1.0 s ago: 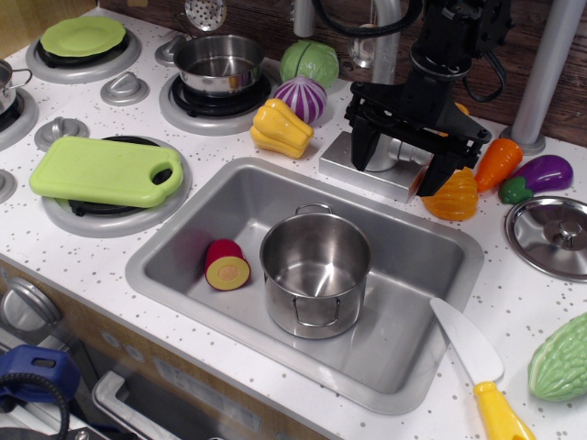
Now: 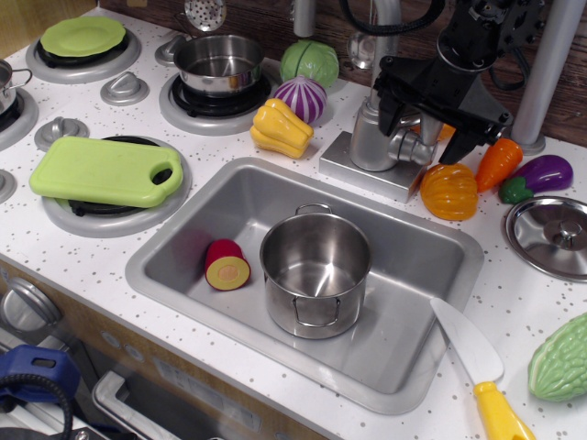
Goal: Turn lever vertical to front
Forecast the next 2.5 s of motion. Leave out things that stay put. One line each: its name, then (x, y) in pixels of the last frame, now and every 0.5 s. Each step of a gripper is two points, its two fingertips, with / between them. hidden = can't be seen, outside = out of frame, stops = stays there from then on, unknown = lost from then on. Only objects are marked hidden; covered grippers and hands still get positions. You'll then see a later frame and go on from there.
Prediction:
silver faucet lever: (427, 128) (427, 128) (426, 129) (424, 131) (418, 140) (412, 170)
black gripper: (385, 134)/(446, 164) (398, 123)/(456, 152) (406, 118)/(456, 141) (407, 131)/(441, 145) (398, 166)/(428, 173) (386, 202)/(415, 209)

